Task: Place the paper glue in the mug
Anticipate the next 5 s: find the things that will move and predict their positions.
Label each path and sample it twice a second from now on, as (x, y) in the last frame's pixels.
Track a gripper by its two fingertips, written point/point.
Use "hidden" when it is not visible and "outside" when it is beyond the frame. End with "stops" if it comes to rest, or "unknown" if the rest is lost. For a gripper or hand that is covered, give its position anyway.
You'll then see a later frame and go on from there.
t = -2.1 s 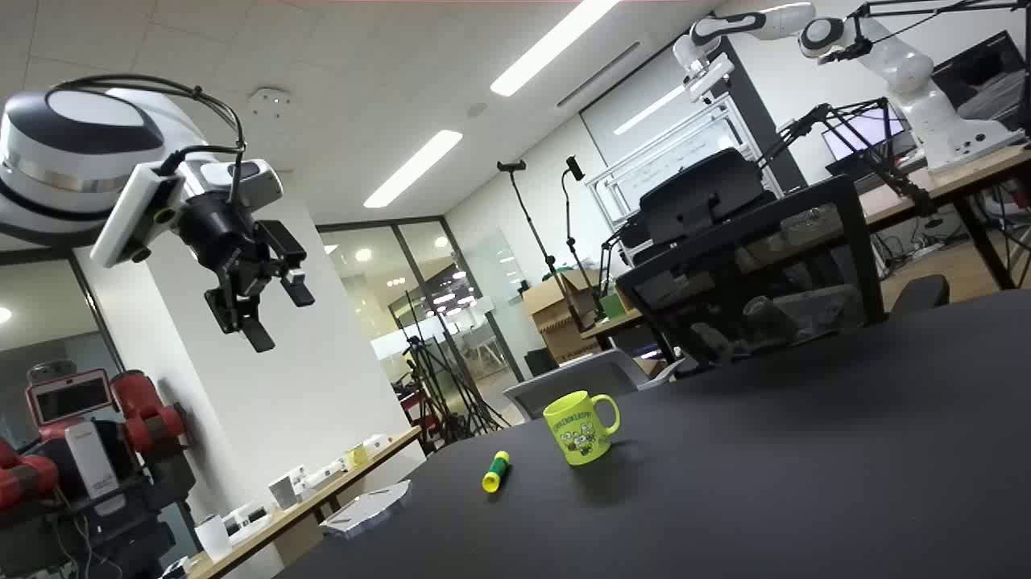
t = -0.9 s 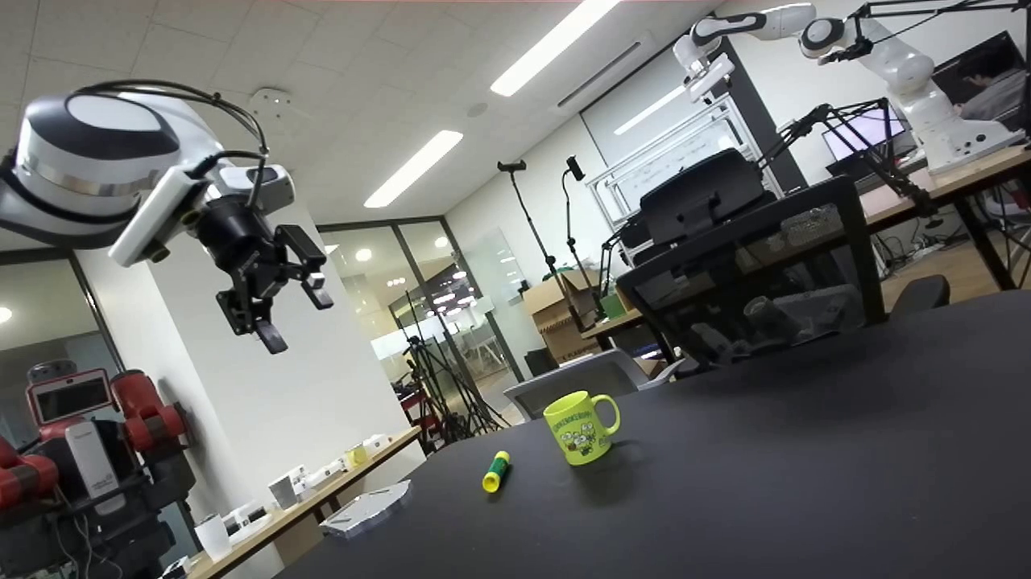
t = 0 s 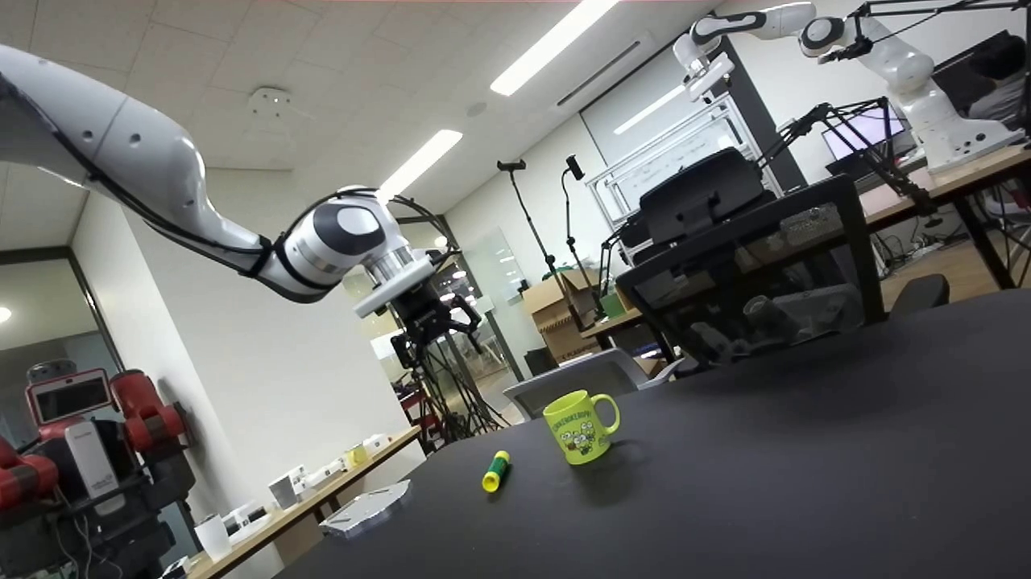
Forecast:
green and yellow glue stick: (496, 471) (496, 471) (496, 471) (496, 471) (496, 471) (496, 471) (496, 472) (493, 474) (474, 460) (440, 433) (438, 393)
gripper: (480, 354)/(439, 381) (472, 360)/(435, 382) (473, 363)/(438, 384) (491, 373)/(456, 394) (500, 418)/(463, 437) (501, 445)/(463, 462) (501, 466)/(472, 479) (499, 477)/(484, 483) (477, 473)/(464, 476) (433, 435)/(421, 435) (426, 393)/(417, 391)

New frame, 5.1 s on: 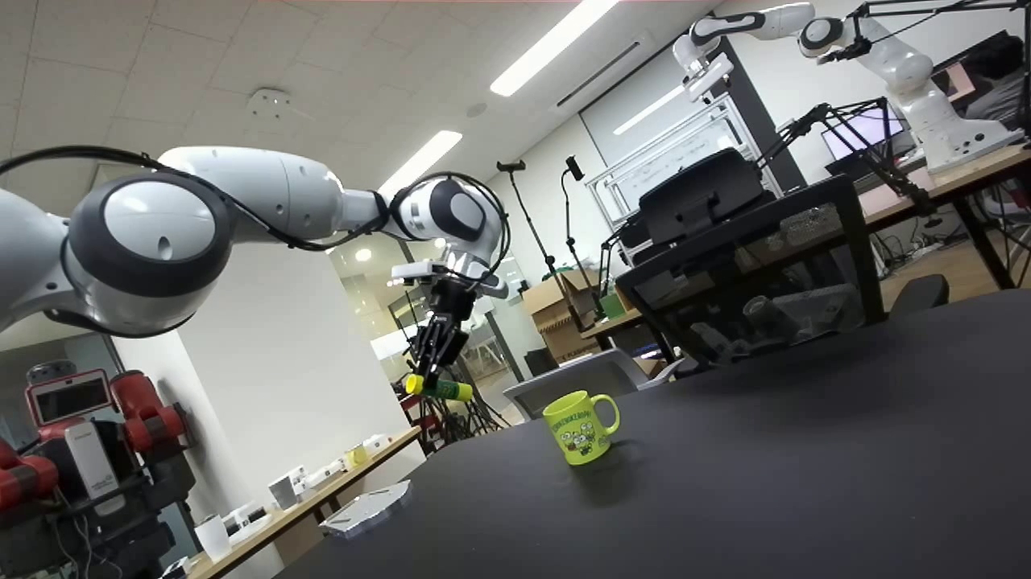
green and yellow glue stick: (438, 388) (444, 385) (450, 383) (454, 383) (463, 384) (479, 383) (494, 380) (501, 376) (516, 377) (523, 381) (527, 385)
gripper: (429, 389)/(421, 386) (443, 384)/(435, 380) (443, 384)/(435, 380) (443, 384)/(435, 381) (451, 387)/(443, 383) (468, 387)/(461, 381) (483, 383)/(477, 376) (487, 379)/(482, 371) (503, 383)/(498, 375) (510, 388)/(505, 378) (514, 392)/(510, 382)

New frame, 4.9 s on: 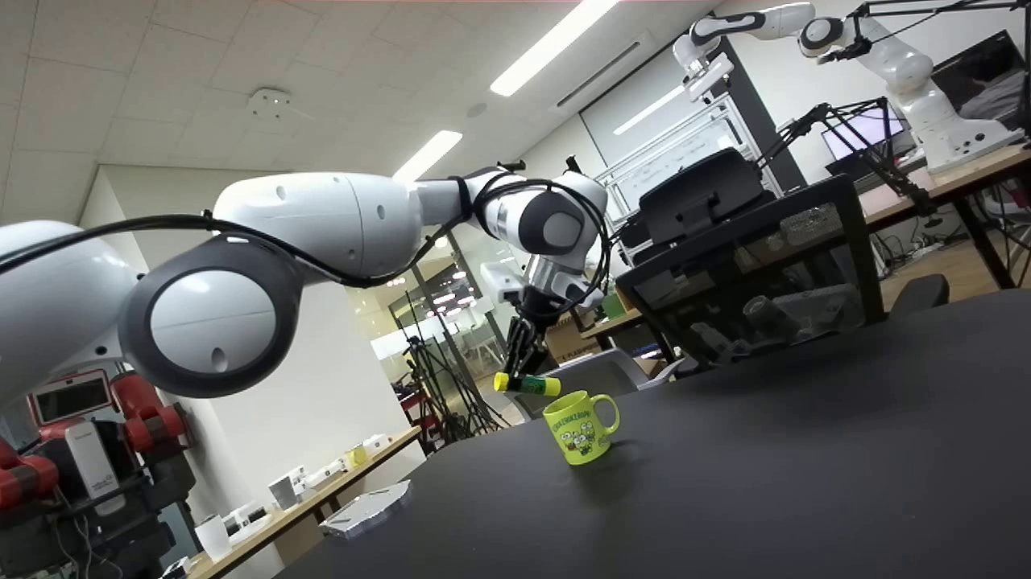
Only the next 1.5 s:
green and yellow glue stick: (527, 384) (532, 391) (540, 397) (547, 397)
gripper: (513, 391)/(509, 381) (516, 398)/(513, 388) (524, 404)/(521, 393) (532, 405)/(530, 394)

